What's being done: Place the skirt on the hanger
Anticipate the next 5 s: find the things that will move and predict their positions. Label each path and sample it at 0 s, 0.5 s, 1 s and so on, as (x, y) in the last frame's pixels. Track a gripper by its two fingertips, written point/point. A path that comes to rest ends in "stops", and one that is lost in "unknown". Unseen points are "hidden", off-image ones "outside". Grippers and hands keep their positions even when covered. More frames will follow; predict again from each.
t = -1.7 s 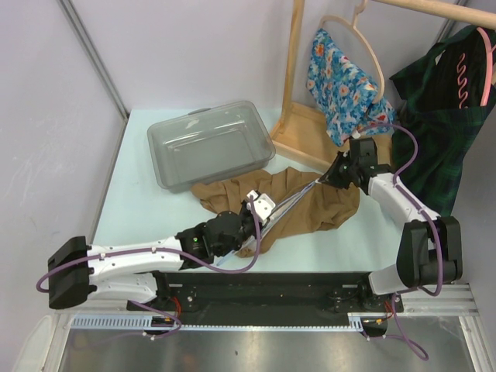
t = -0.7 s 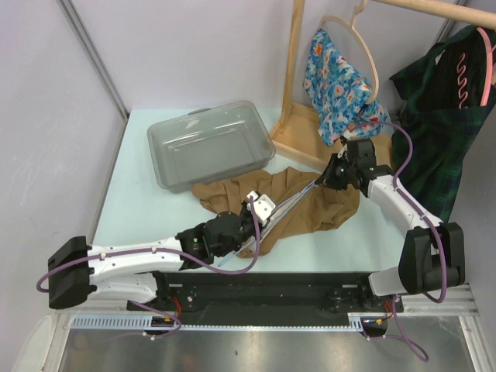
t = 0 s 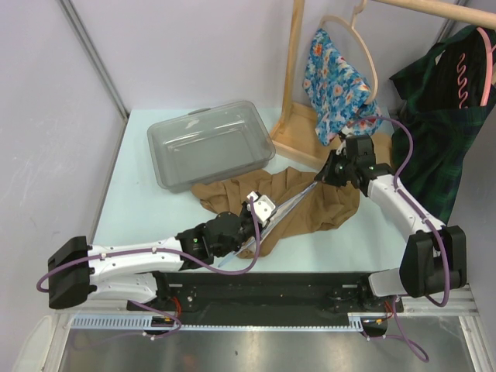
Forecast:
brown pleated skirt: (281, 206) (281, 206) (281, 206) (281, 206) (281, 206) (281, 207) (280, 211) (279, 215) (276, 229) stops
light blue wire hanger: (266, 219) (265, 219) (264, 219) (263, 219) (261, 216) (260, 212) (258, 212) (256, 214) (271, 222) (276, 225) (283, 215)
robot's left gripper: (275, 210)/(275, 210) (277, 211)/(277, 211) (276, 207)/(276, 207) (275, 205)/(275, 205) (274, 199)/(274, 199) (270, 199)/(270, 199) (267, 200)/(267, 200) (268, 200)/(268, 200) (281, 212)/(281, 212) (282, 215)/(282, 215) (279, 203)/(280, 211)
robot's right gripper: (315, 179)/(315, 179) (311, 179)/(311, 179) (305, 185)/(305, 185) (297, 189)/(297, 189) (297, 188)/(297, 188) (308, 173)/(321, 172) (311, 167)/(323, 163) (304, 184)/(317, 159) (298, 211)/(300, 179) (290, 233)/(289, 207) (284, 220)/(284, 220)

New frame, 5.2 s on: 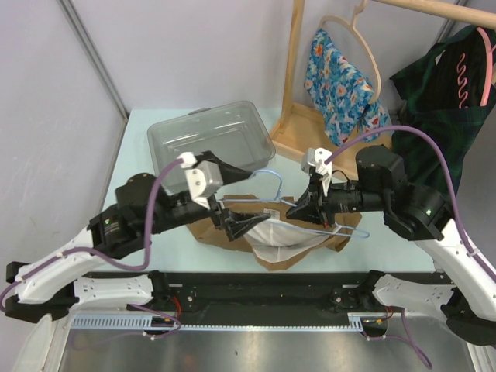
brown pleated skirt: (275, 228) (280, 217) (359, 208) (367, 201) (368, 193) (360, 187) (370, 200) (384, 202) (390, 199) (379, 188) (380, 162)
light blue wire hanger: (287, 210) (328, 195) (412, 162) (406, 145) (392, 130) (401, 131) (412, 146) (433, 143) (445, 135) (435, 115) (432, 84)
robot's left gripper: (257, 176)/(271, 213) (215, 149)/(246, 171) (222, 144)/(256, 161) (255, 135)/(288, 152) (251, 134)/(284, 151) (239, 137)/(272, 154) (240, 139)/(272, 157) (241, 142)/(273, 160) stops
robot's right gripper: (286, 214)/(286, 214) (325, 197)/(325, 197) (404, 163)/(404, 163) (446, 171)/(446, 171) (390, 123)/(390, 123) (399, 124)/(399, 124) (407, 138)/(407, 138) (439, 147)/(439, 147) (422, 122)/(422, 122) (423, 113)/(423, 113) (427, 80)/(427, 80)

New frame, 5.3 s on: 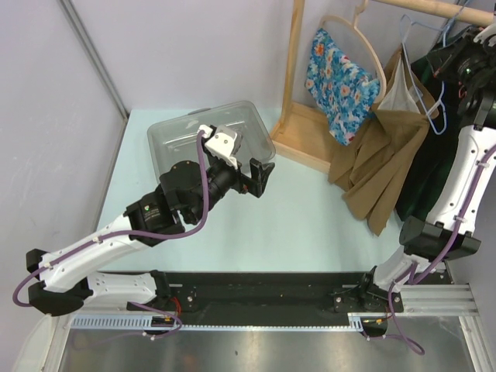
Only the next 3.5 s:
brown pleated skirt: (384, 144) (377, 145) (374, 148) stops
light blue wire hanger: (432, 64) (415, 60) (413, 65) stops
blue floral garment on wooden hanger: (346, 81) (345, 81) (344, 81) (343, 81) (342, 81) (335, 81) (338, 81) (339, 81)
robot's left gripper: (241, 146)/(273, 162) (240, 150)/(271, 165) (239, 152)/(270, 166) (237, 156)/(269, 168) (233, 160)/(264, 170) (227, 161)/(259, 171) (225, 163)/(257, 173) (228, 175)/(259, 184)
robot's right gripper: (431, 54)/(431, 54) (407, 60)/(407, 60) (412, 68)/(423, 71) (397, 73)/(418, 76) (385, 92)/(386, 92) (353, 109)/(353, 109) (364, 126)/(375, 129) (350, 164)/(379, 168)

